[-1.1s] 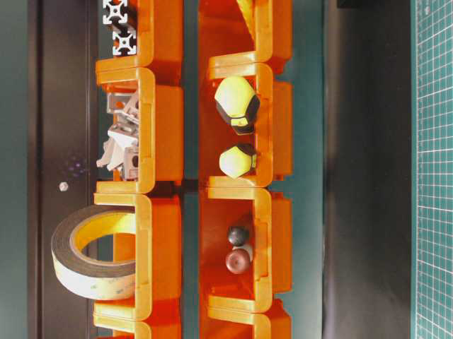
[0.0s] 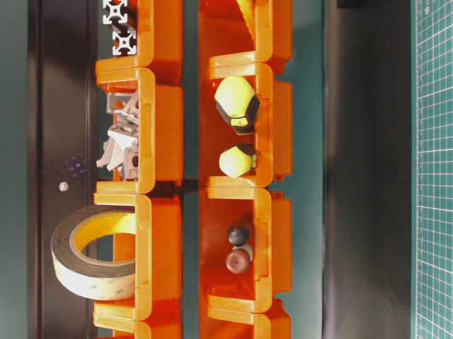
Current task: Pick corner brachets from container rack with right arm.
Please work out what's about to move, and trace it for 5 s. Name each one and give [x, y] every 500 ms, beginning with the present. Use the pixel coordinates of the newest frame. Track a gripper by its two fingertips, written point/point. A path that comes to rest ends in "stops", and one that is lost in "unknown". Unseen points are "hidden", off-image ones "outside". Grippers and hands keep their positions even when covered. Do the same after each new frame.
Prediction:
silver corner bracket: [118, 155] [118, 155] [118, 155] [118, 156] [119, 156] [110, 154] [70, 147] [36, 143] [10, 53] [177, 87] [440, 193]
silver corner bracket: [108, 152] [108, 152] [108, 152] [109, 152] [110, 151] [101, 146] [62, 134] [30, 127] [12, 49] [181, 79] [443, 174]
black robot gripper: outside [34, 66]/[28, 58] [79, 119]/[82, 110] [94, 144]/[100, 132] [119, 153]/[122, 139] [111, 149]/[113, 138] [68, 140]/[71, 130] [36, 135]/[39, 123] [13, 72]/[12, 58] [182, 111]/[184, 77] [445, 211]/[452, 150]

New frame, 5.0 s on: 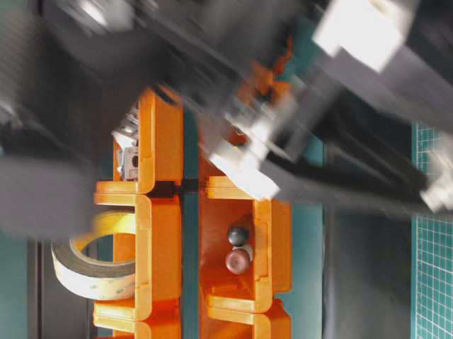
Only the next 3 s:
silver corner bracket: [440, 192] [443, 227] hidden hidden hidden hidden hidden
silver corner bracket: [443, 173] [447, 217] hidden hidden hidden hidden hidden
black robot gripper: [444, 210]/[452, 148] [451, 244]/[452, 204] [449, 247]/[452, 201] [335, 171]/[356, 117] [244, 110]/[277, 49] outside outside

